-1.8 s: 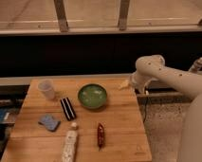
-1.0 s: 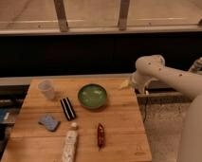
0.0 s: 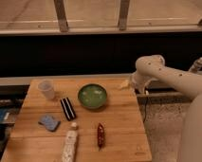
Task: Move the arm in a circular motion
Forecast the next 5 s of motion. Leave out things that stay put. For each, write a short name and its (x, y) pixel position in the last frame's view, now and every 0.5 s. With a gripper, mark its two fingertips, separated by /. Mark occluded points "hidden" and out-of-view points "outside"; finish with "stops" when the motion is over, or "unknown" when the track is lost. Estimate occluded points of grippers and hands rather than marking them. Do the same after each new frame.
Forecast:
robot's right gripper: (120, 90)/(139, 94) (120, 90)/(139, 93) (112, 86)/(131, 86) (99, 83)/(118, 81) (87, 84)/(106, 81) (85, 103)/(105, 96) (96, 108)/(117, 103) (105, 92)/(125, 90) (101, 79)/(119, 77) (96, 84)/(114, 79) (88, 99)/(105, 90)

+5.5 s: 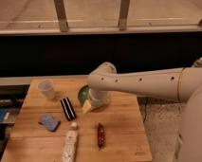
robot's right gripper: (85, 113)/(104, 102) (95, 108)/(115, 100) (105, 91)/(125, 86) (103, 79)/(121, 74) (96, 83)/(113, 76) (90, 99)/(107, 89) (93, 113)/(112, 103) (99, 106)/(119, 97) (108, 88)/(127, 82) (108, 76)/(126, 70) (100, 78)/(117, 71)

